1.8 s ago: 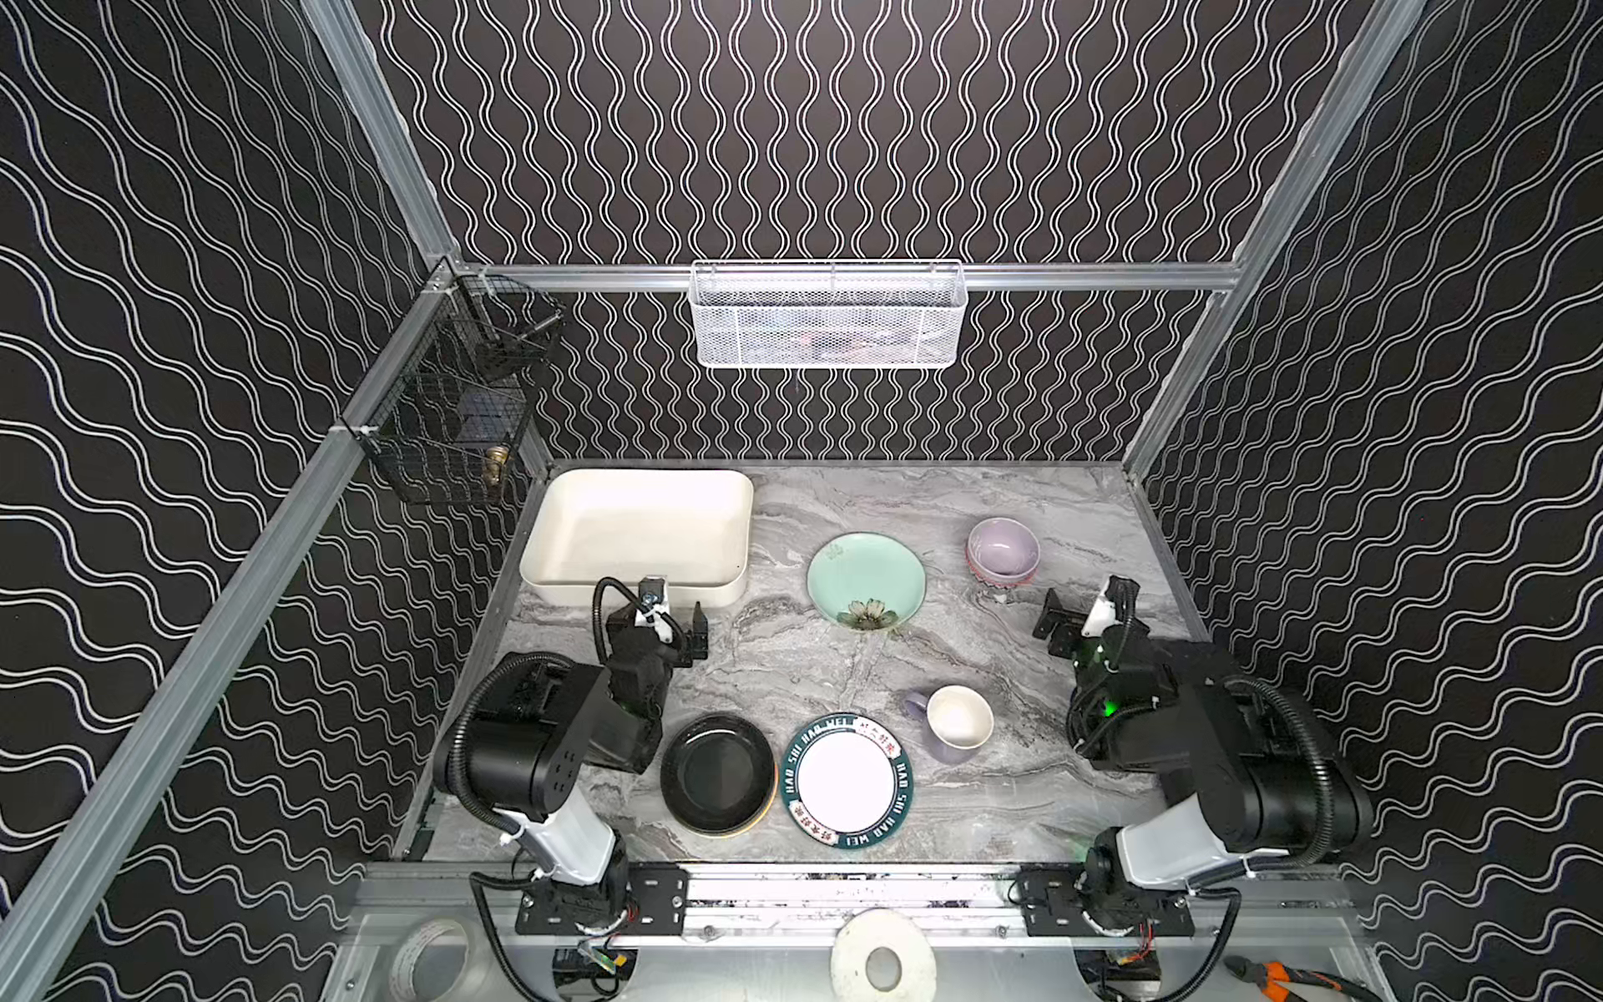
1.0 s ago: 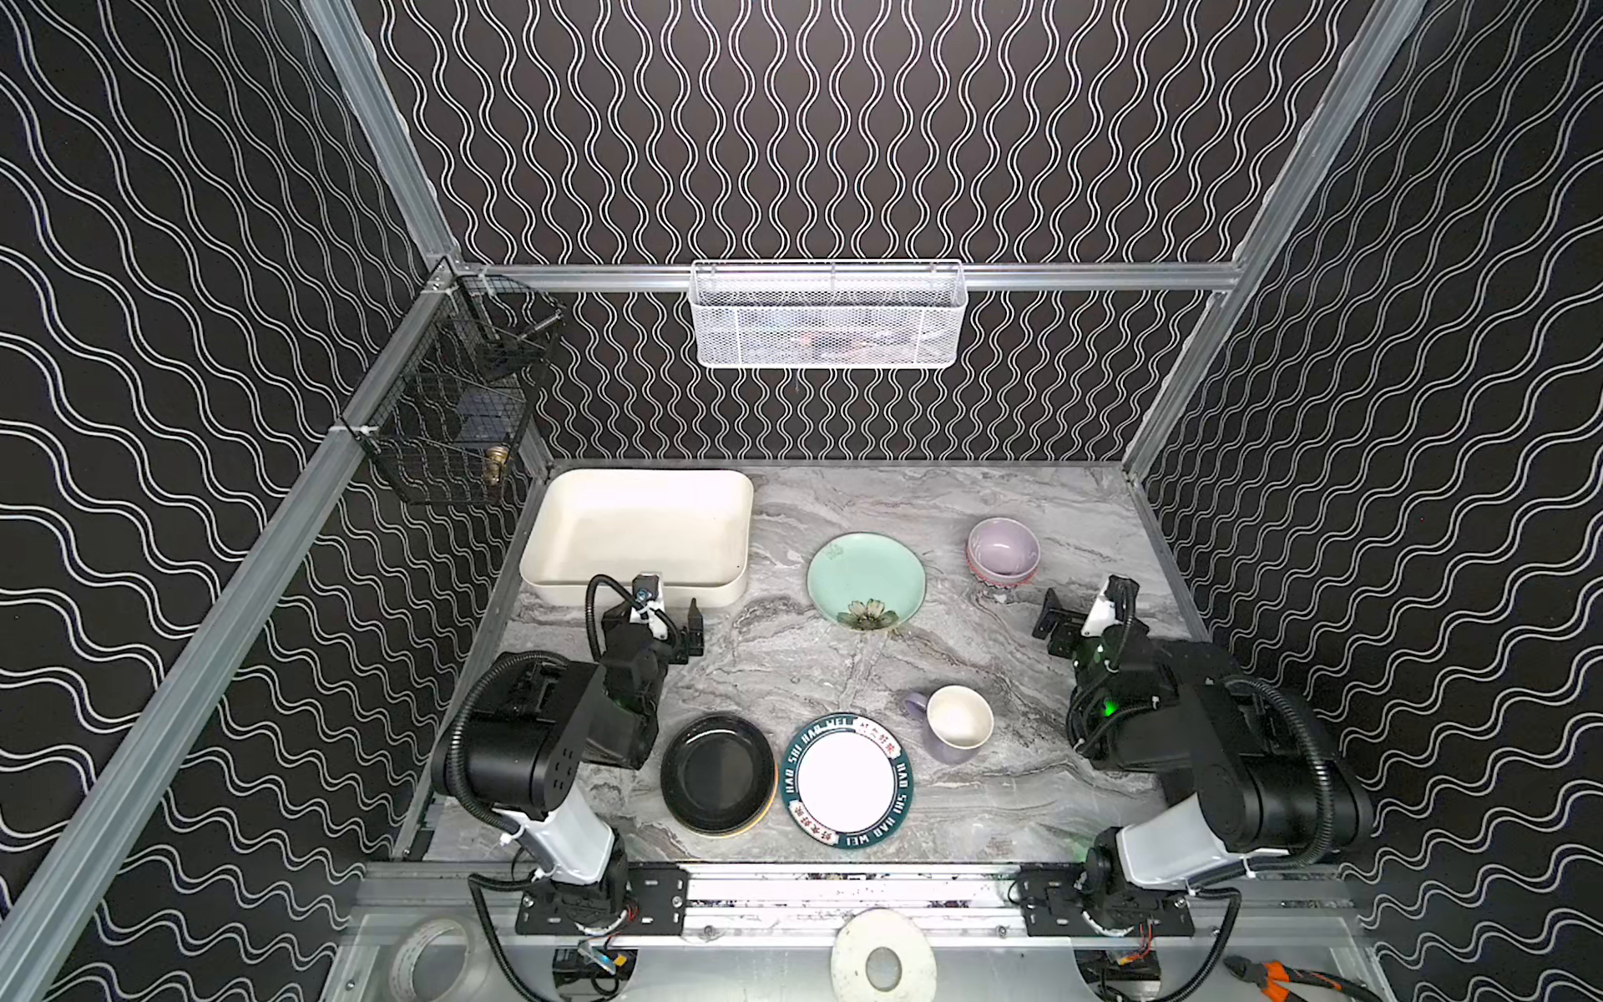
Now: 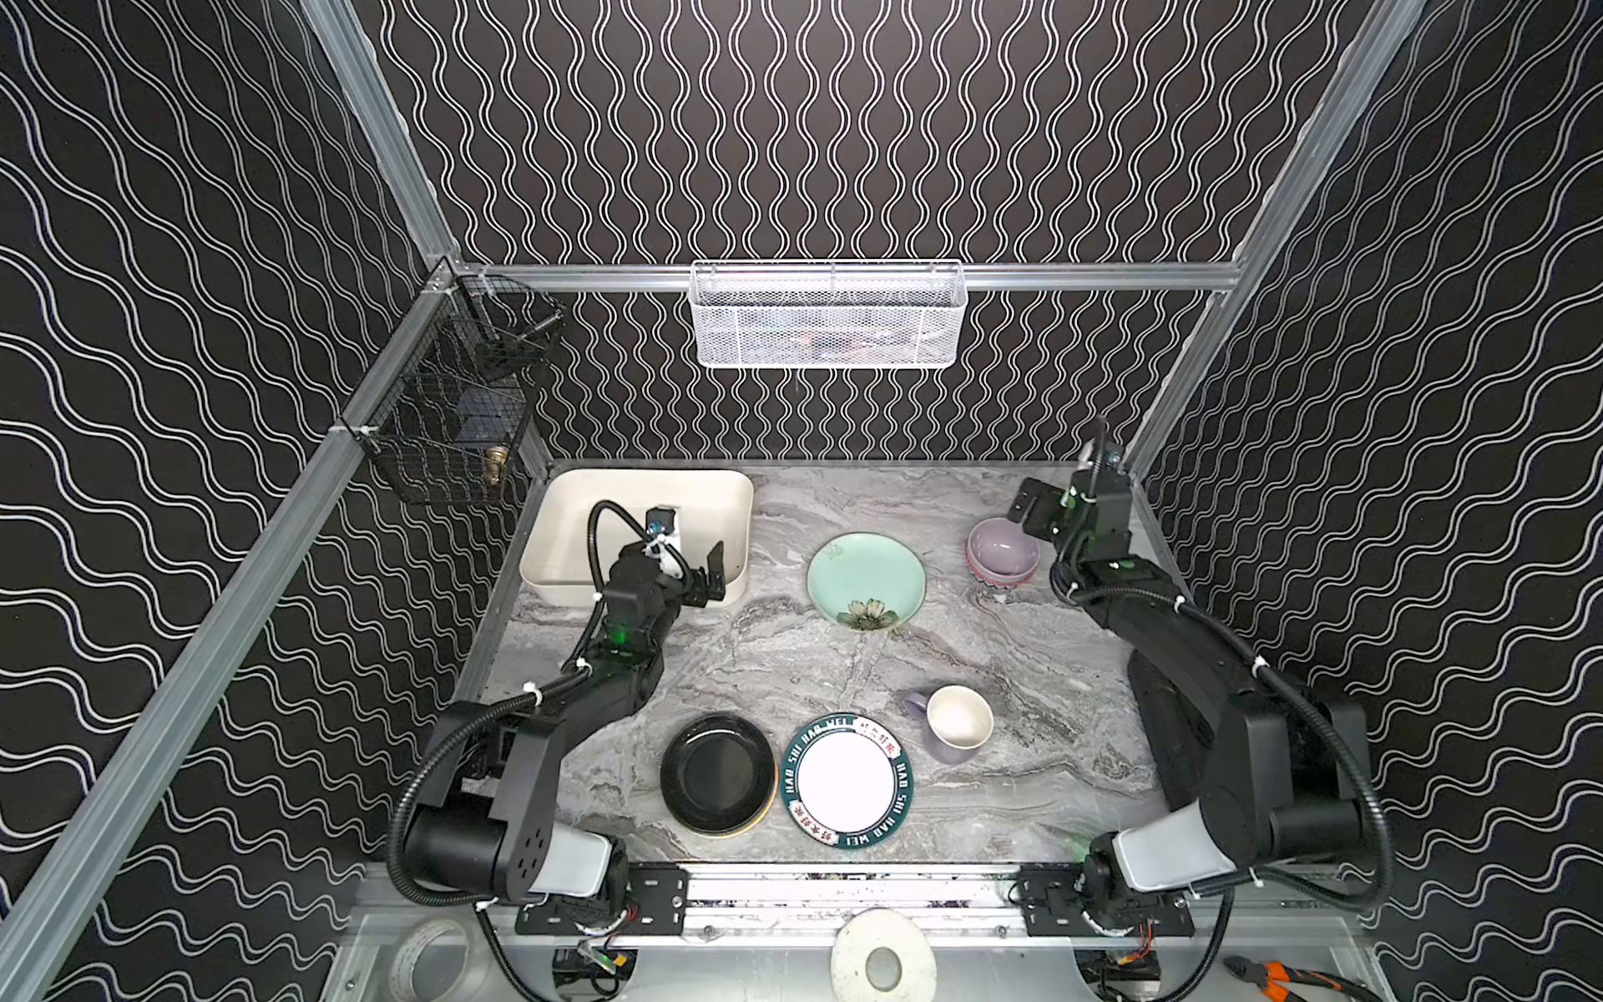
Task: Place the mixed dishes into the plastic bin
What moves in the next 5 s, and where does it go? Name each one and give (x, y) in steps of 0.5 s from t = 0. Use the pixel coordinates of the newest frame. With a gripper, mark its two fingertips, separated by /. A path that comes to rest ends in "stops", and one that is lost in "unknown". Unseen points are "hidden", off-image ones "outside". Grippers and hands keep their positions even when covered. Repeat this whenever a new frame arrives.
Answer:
robot's left gripper: (661, 536)/(721, 544) (754, 511)/(800, 513) (802, 493)/(844, 497) (829, 560)/(870, 555) (809, 570)/(852, 566) (803, 571)/(840, 566) (808, 570)/(838, 567) (812, 569)/(838, 566) (815, 568)/(838, 566) (810, 576)/(837, 574) (806, 563)/(847, 559)
robot's right gripper: (1027, 486)/(1087, 504) (959, 508)/(1005, 525) (936, 534)/(975, 548) (919, 563)/(952, 576) (910, 583)/(941, 595) (904, 591)/(932, 602) (896, 584)/(917, 595) (897, 583)/(913, 594) stops

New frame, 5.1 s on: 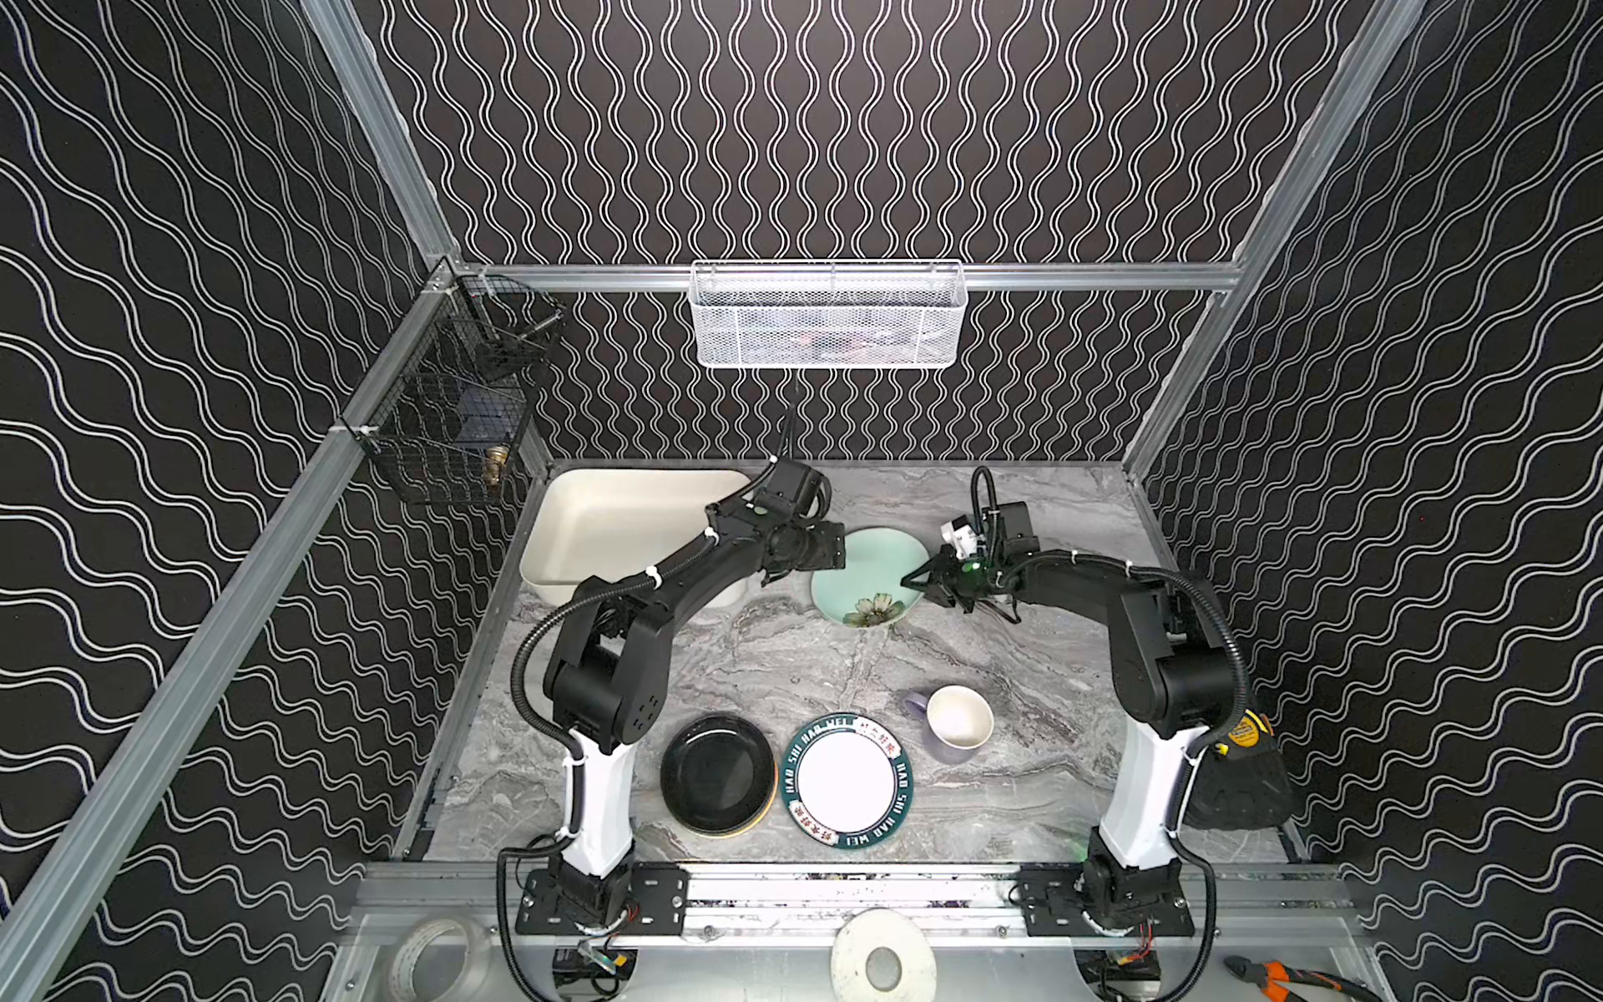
cream plastic bin: (639, 534) (639, 534) (650, 540) (675, 549) (721, 561) (736, 564) stops
mint green flower plate: (869, 576) (874, 541) (894, 544) (925, 548) (952, 556) (944, 551) (819, 529) (756, 546) (734, 554) (716, 564) (719, 571)
robot's left gripper: (801, 553)/(843, 550) (734, 547)/(781, 549) (733, 566)/(766, 567) (784, 579)/(792, 579) (835, 588)/(844, 588) (806, 555)/(844, 553) (706, 589)/(769, 578) (697, 606)/(759, 594) (687, 599)/(748, 585) (665, 598)/(726, 582) (664, 602)/(725, 586)
robot's right gripper: (903, 581)/(906, 584) (910, 549)/(912, 552) (921, 550)/(924, 552) (962, 553)/(965, 556) (988, 566)/(992, 569) (980, 559)/(983, 562) (855, 527)/(859, 529) (786, 546)/(790, 547) (762, 558)/(766, 560) (741, 561)/(752, 566) (742, 563)/(769, 573)

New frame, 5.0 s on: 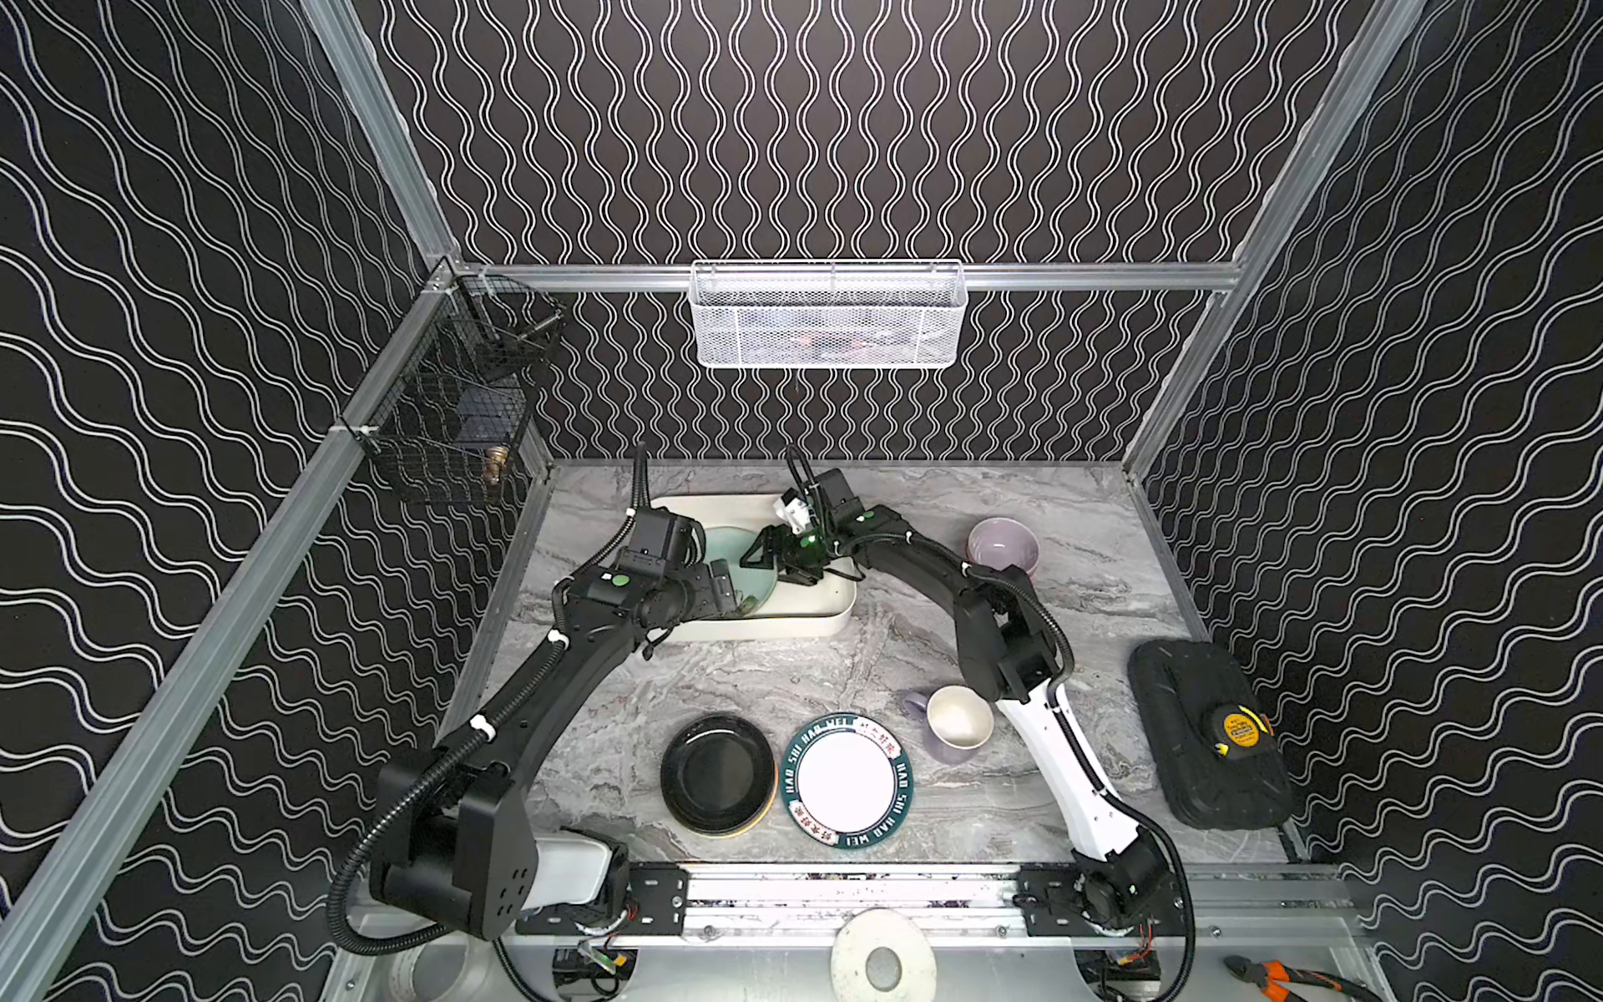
cream plastic bin: (741, 564) (741, 564) (741, 564) (754, 566) (776, 571) (791, 574) stops
mint green flower plate: (719, 571) (719, 572) (719, 573) (730, 576) (750, 579) (765, 583) stops
lavender mug with cream interior: (954, 721) (954, 721) (954, 721) (954, 721) (954, 721) (954, 721) (954, 721) (954, 721) (954, 721) (954, 720) (954, 688)
robot's left gripper: (664, 602)/(725, 586) (668, 605)/(729, 589) (668, 603)/(729, 588) (670, 605)/(731, 590) (679, 608)/(738, 594) (708, 612)/(768, 604) (738, 629)/(800, 630) (774, 644)/(835, 653) (806, 662)/(868, 683) (794, 667)/(856, 688) (793, 663)/(856, 684)
robot's right gripper: (742, 563)/(768, 573) (767, 534)/(801, 538) (826, 543)/(868, 538) (833, 563)/(870, 558) (872, 580)/(895, 577) (903, 579)/(929, 578) (930, 574)/(965, 572) (967, 634)/(1004, 635) (975, 709)/(1005, 711) (972, 713)/(985, 714) (981, 692)/(986, 692)

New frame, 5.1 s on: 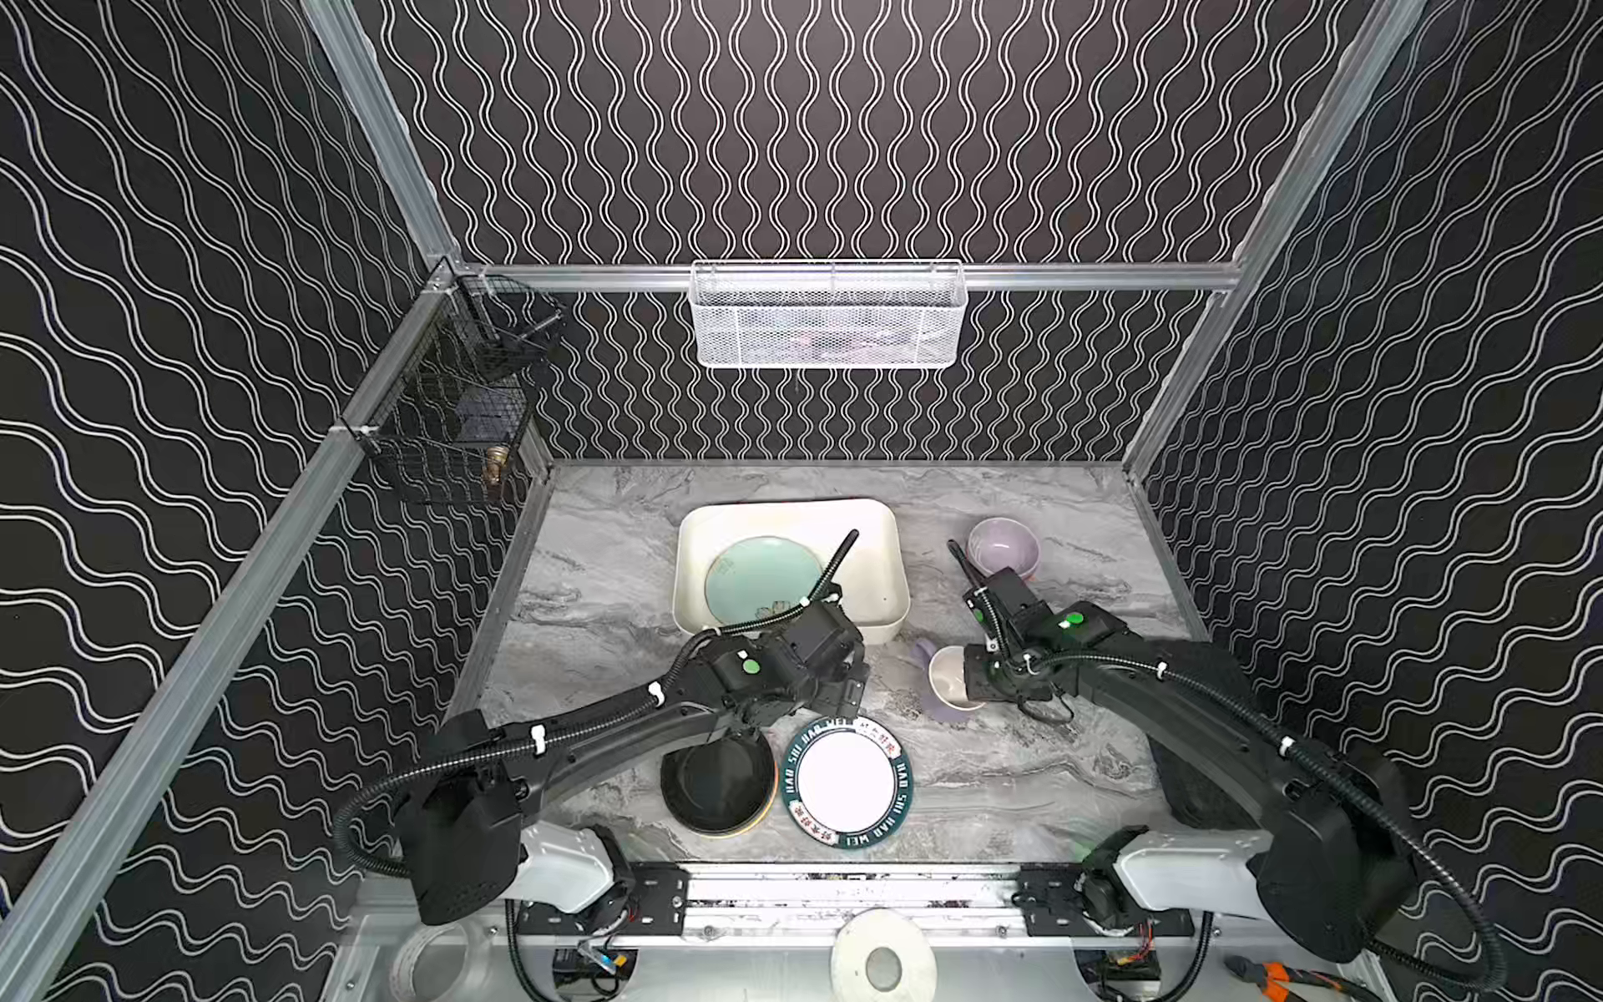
lavender mug with cream interior: (954, 681) (929, 586) (869, 521) (867, 521) (861, 527) (847, 536) (856, 536) (848, 541) (840, 556) stops
robot's left gripper: (793, 658)/(856, 679) (770, 633)/(836, 650) (750, 616)/(815, 627) (749, 620)/(811, 628) (750, 620)/(812, 626) (750, 619)/(812, 625) (752, 620)/(814, 626) (751, 621)/(812, 627) (751, 622)/(812, 628) (750, 622)/(811, 628) (777, 639)/(837, 647)
robot's right gripper: (981, 684)/(985, 684) (956, 590)/(960, 590) (897, 523)/(901, 523) (890, 524)/(893, 524) (886, 528)/(889, 528) (873, 537)/(876, 536) (884, 526)/(889, 525) (872, 531)/(875, 530) (865, 551)/(868, 550) (863, 536)/(881, 532) (997, 510)/(1021, 513)

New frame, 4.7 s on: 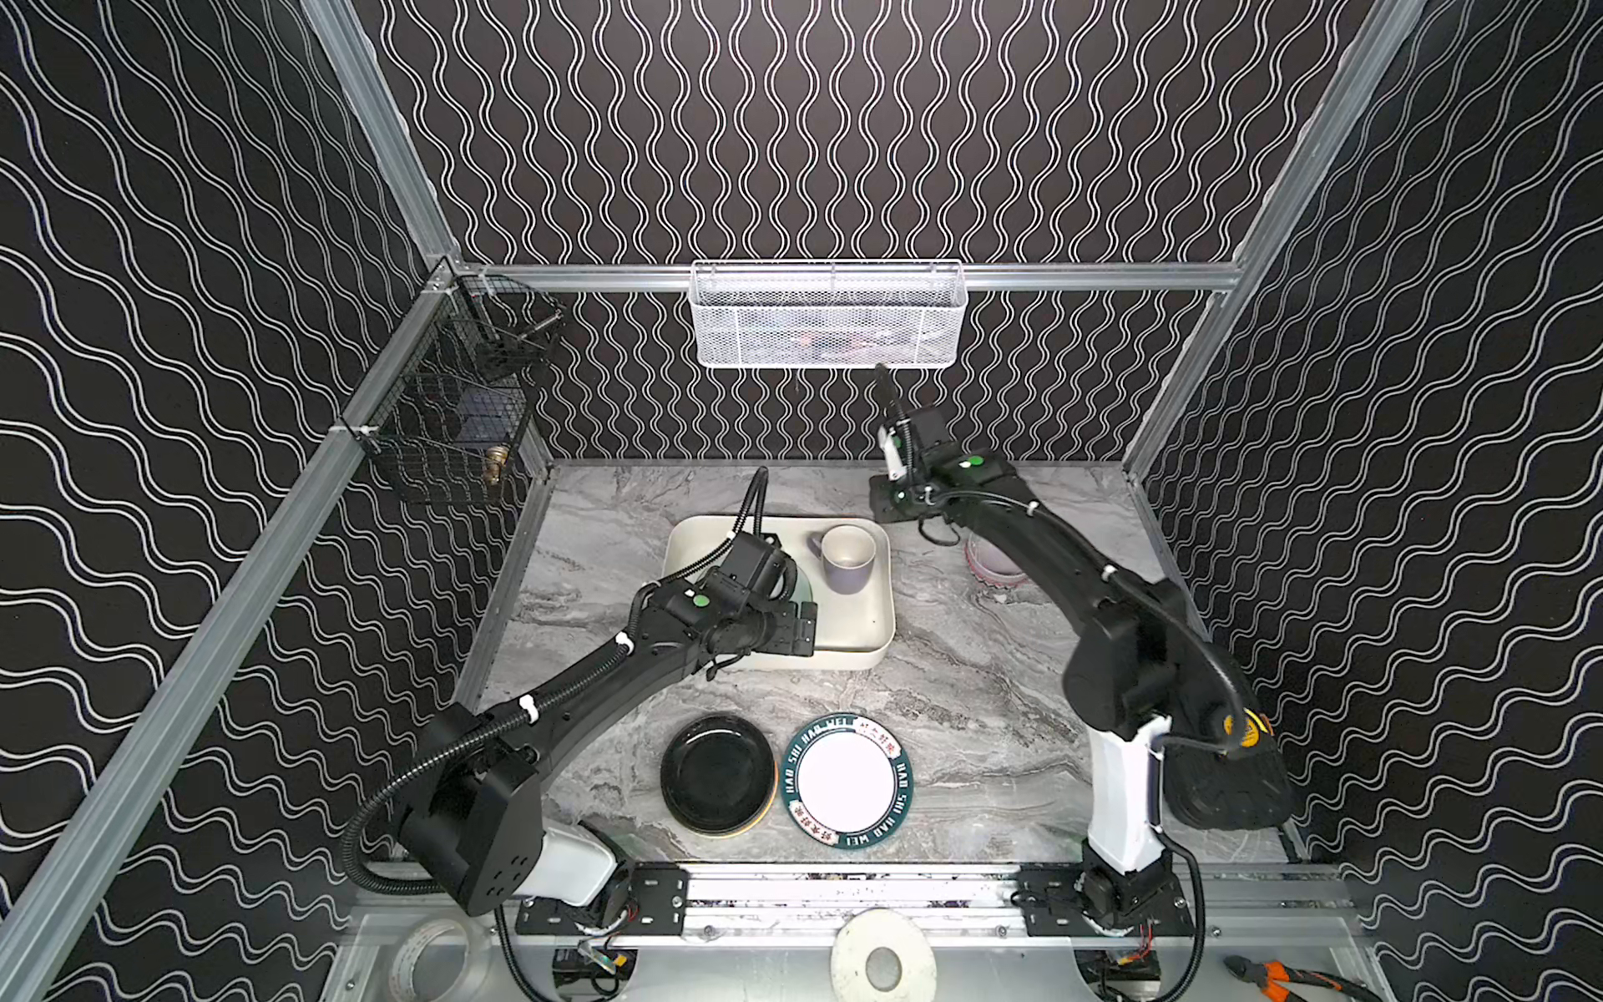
lavender bowl: (1002, 549) (1002, 549) (1002, 549) (1004, 547) (1008, 540) (1012, 526) (932, 544) (864, 585) (850, 605) stops
robot's left gripper: (751, 622)/(812, 628) (812, 639)/(871, 651) (838, 630)/(899, 648) (861, 610)/(923, 627) (870, 596)/(932, 614) (849, 603)/(912, 622) (765, 629)/(827, 636) (730, 638)/(793, 639) stops
robot's right gripper: (874, 504)/(896, 500) (1043, 528)/(1068, 535) (1035, 549)/(1055, 558) (1030, 560)/(1039, 564) (1037, 555)/(1039, 556) (1039, 541)/(1042, 542) (963, 548)/(965, 548) (888, 586)/(891, 585) (880, 605)/(883, 605) (877, 603)/(880, 603) (877, 592)/(890, 590)

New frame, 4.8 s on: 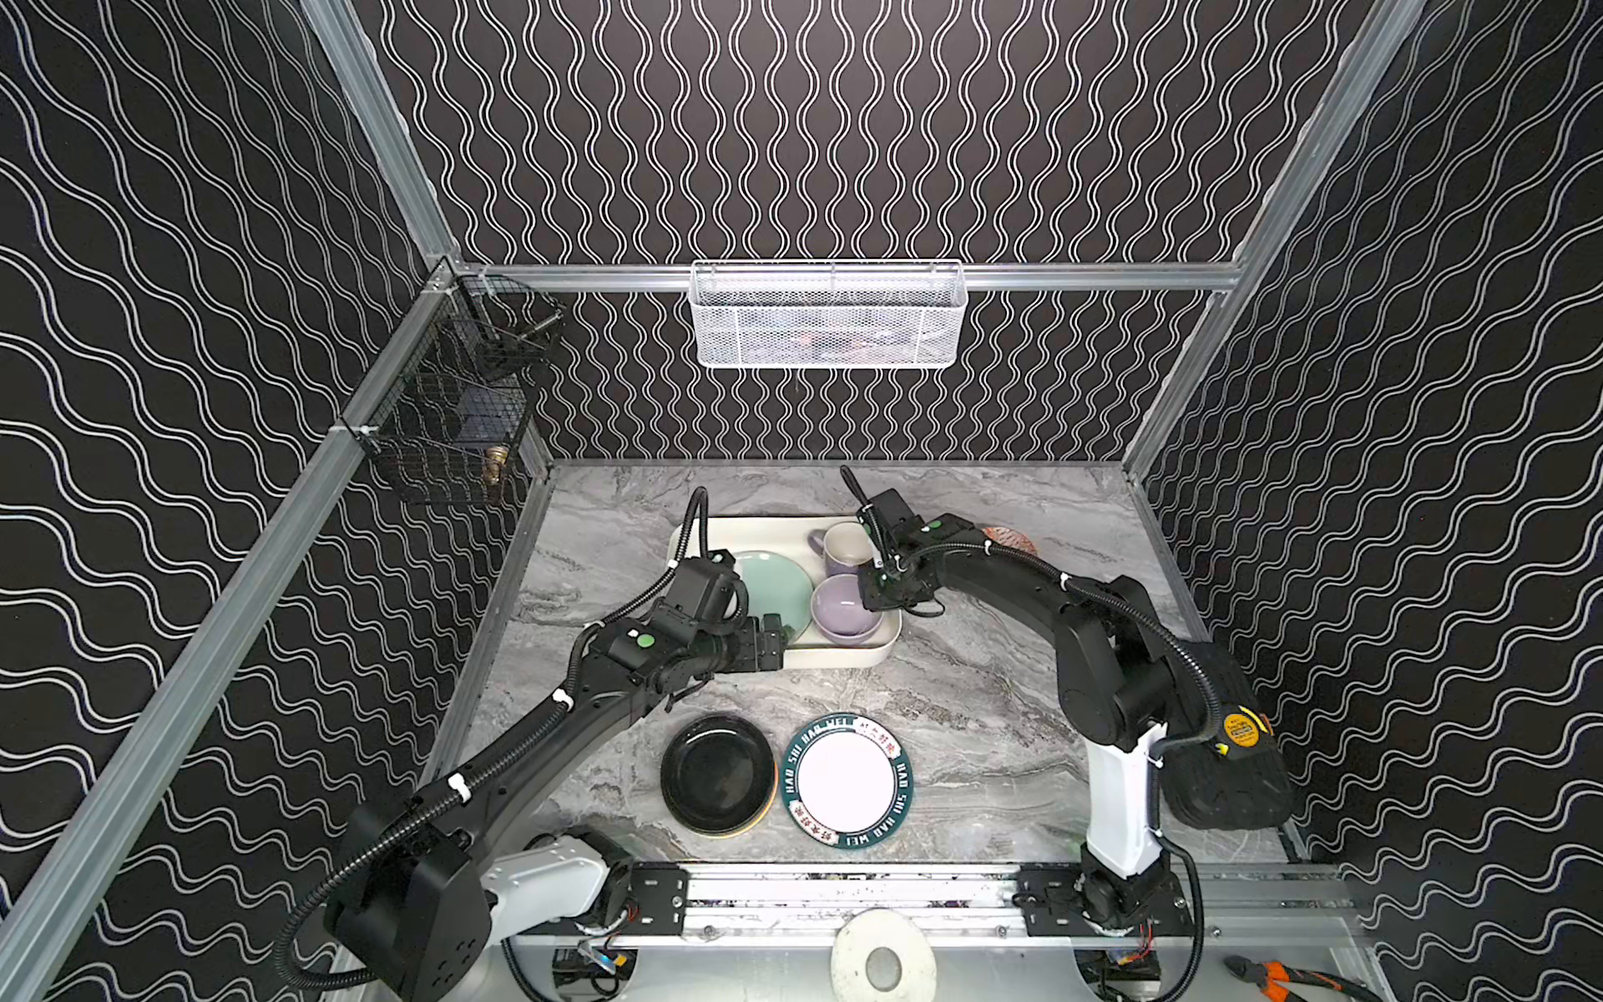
robot's left gripper: (724, 641)/(784, 638) (725, 641)/(785, 637) (712, 637)/(774, 634) (710, 641)/(771, 638) (718, 660)/(778, 657) (754, 682)/(815, 689) (762, 700)/(821, 709) (766, 717)/(817, 725) (782, 732)/(821, 740) (791, 737)/(828, 745) (801, 743)/(831, 751)
robot's right gripper: (875, 599)/(886, 597) (864, 586)/(877, 583) (805, 603)/(818, 598) (819, 610)/(831, 606) (867, 620)/(890, 613) (924, 757)/(948, 757) (916, 786)/(934, 788) (901, 789)/(917, 791) (891, 784)/(904, 786) stops

